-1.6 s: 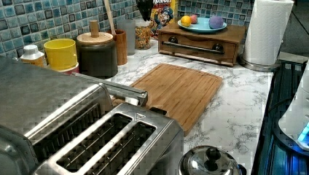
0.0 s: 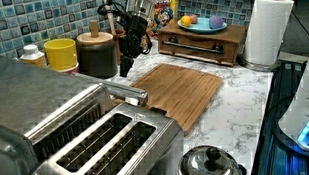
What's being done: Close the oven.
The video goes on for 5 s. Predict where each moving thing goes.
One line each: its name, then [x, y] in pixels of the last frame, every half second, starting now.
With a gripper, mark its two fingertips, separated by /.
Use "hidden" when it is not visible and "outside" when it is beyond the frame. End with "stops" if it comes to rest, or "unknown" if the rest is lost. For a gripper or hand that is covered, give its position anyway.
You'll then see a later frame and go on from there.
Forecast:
glass oven door with handle: [96, 101] [96, 101] [96, 101] [96, 101] [96, 101] [96, 99] [93, 94] [89, 89] [81, 86] [70, 87] [68, 88]
black robot gripper: [125, 77]/[122, 76] [115, 81]/[112, 80] [112, 85]/[108, 83] [114, 87]/[110, 85] [114, 88]/[110, 87] [116, 86]/[112, 85] [109, 78]/[105, 76] [99, 68]/[95, 67] [84, 65]/[79, 64] [70, 73]/[65, 72] [64, 58]/[59, 57]

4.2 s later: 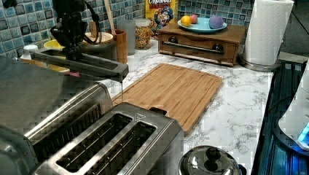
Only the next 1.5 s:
glass oven door with handle: [78, 85] [68, 88] stops
black robot gripper: [76, 65]/[72, 64] [67, 71]/[62, 70] [62, 49]/[57, 48] [58, 31]/[54, 30]

